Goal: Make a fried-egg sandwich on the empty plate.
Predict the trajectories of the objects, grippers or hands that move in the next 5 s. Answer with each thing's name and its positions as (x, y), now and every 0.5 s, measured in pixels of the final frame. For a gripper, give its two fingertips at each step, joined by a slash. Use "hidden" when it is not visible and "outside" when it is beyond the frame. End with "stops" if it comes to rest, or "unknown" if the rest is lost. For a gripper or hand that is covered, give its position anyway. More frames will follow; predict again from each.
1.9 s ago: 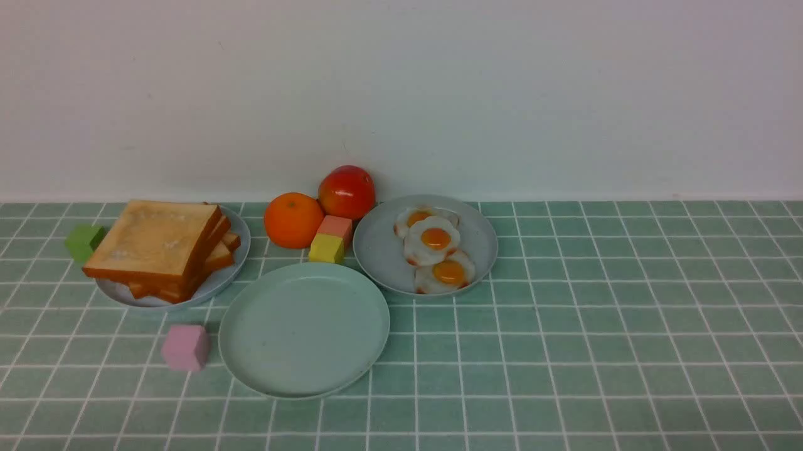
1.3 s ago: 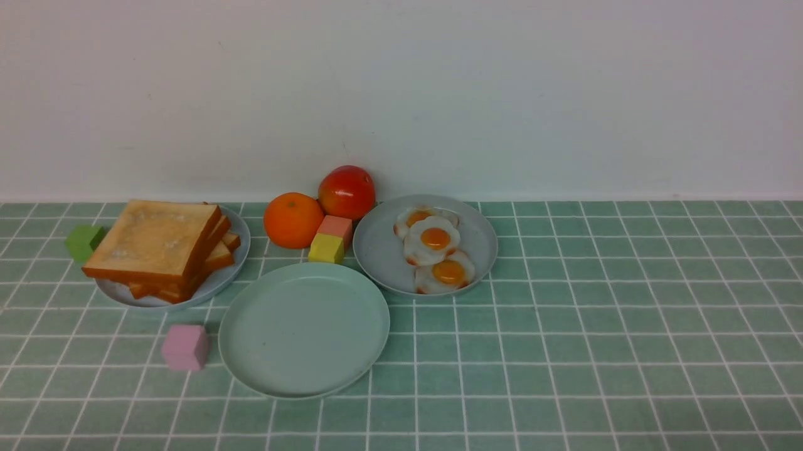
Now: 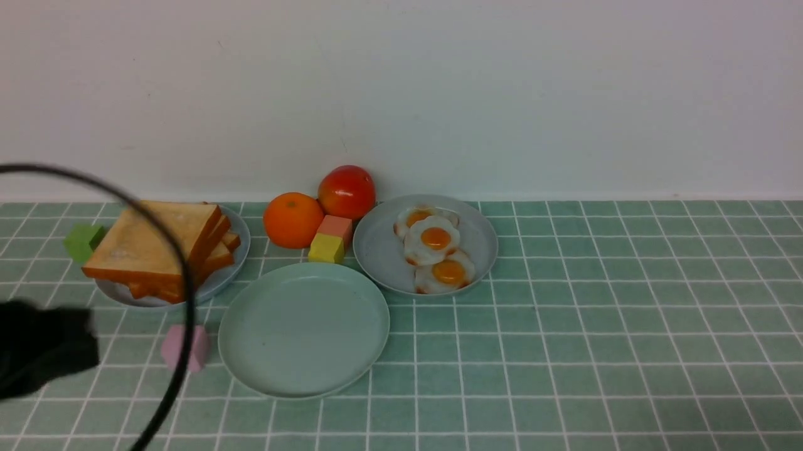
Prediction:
toast slice: (153, 242) (153, 242) (153, 243) (161, 248) (198, 263) (236, 278) (275, 311) (298, 330) stops
robot's left gripper: (79, 356)/(79, 356) (164, 260)/(164, 260) (155, 219)/(161, 219) (161, 250)/(204, 253) (185, 252)/(186, 252) (214, 235)/(215, 236) (318, 325)/(319, 325) (314, 310)/(352, 333) (242, 183)/(242, 183) (150, 279)/(150, 279) (152, 276)/(152, 276)
robot's right gripper: outside outside (799, 326)/(801, 325) (783, 331)/(787, 329) (779, 334)/(783, 332) (780, 333)/(785, 330) (781, 347)/(788, 343) (750, 343)/(780, 329) (573, 254)/(595, 250) (471, 227)/(496, 230) (441, 228)/(463, 238)

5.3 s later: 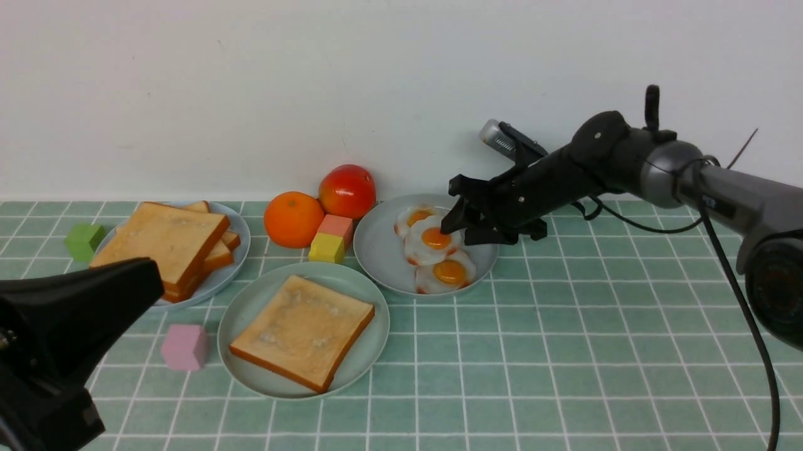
fried egg: (432, 241) (432, 241) (436, 229) (424, 225) (334, 279) (300, 322) (304, 332) stops
toast slice: (159, 248) (159, 248) (159, 248) (159, 248) (159, 248) (159, 248) (159, 248) (159, 248) (159, 248) (159, 248) (192, 266)
robot's left gripper: (152, 277)/(153, 277) (155, 279)/(155, 279) (155, 282)/(156, 282) (149, 321)/(151, 321) (121, 350)/(123, 350) (122, 349)/(124, 350) (149, 382)/(153, 383) (198, 283)/(198, 283) (167, 225)/(190, 229) (186, 237)/(218, 248) (179, 220)/(187, 223)
robot's right gripper: (442, 226)/(464, 237) (439, 224)/(460, 236) (449, 231)/(454, 234) (458, 176)/(462, 178) (316, 272)/(321, 274) (310, 290)/(322, 295) (385, 216)/(402, 217) (639, 194)/(643, 193) (770, 234)/(776, 231) (729, 267)/(736, 264) (729, 271)/(738, 267)

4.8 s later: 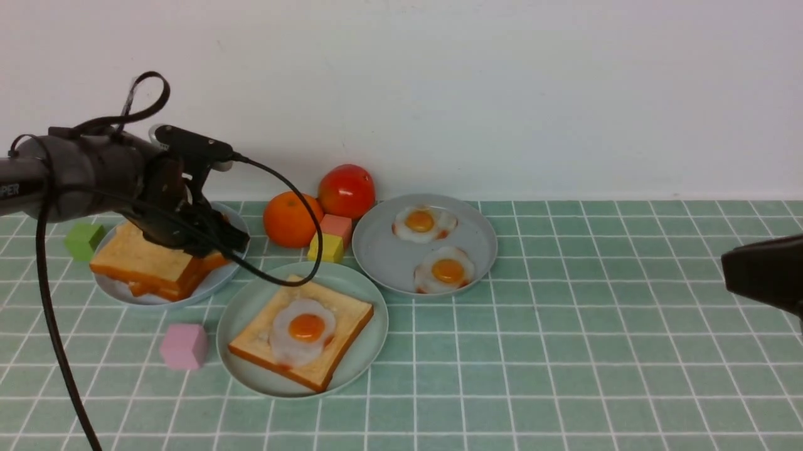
toast slice: (159, 248) (240, 292) (274, 318) (287, 326) stops
robot's left gripper: (190, 239)/(209, 246) (267, 246)/(273, 249) (322, 297)/(328, 300) (331, 311)/(346, 320) (346, 243)/(368, 253) (231, 356)/(231, 357) outside outside outside outside outside
robot's right gripper: (729, 270)/(737, 266) (730, 279)/(740, 274) (745, 318)/(755, 313) (767, 329)/(778, 322) (782, 327)/(793, 320) outside outside outside outside outside outside

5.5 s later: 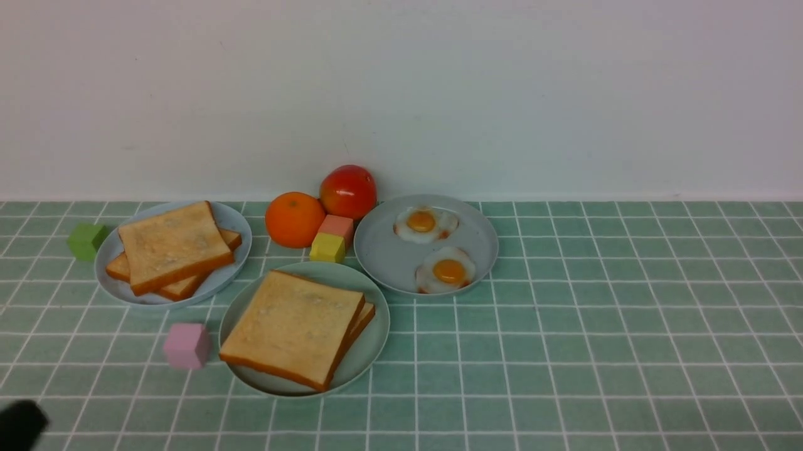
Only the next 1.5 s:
robot's left gripper: (38, 421)/(38, 421) outside stops

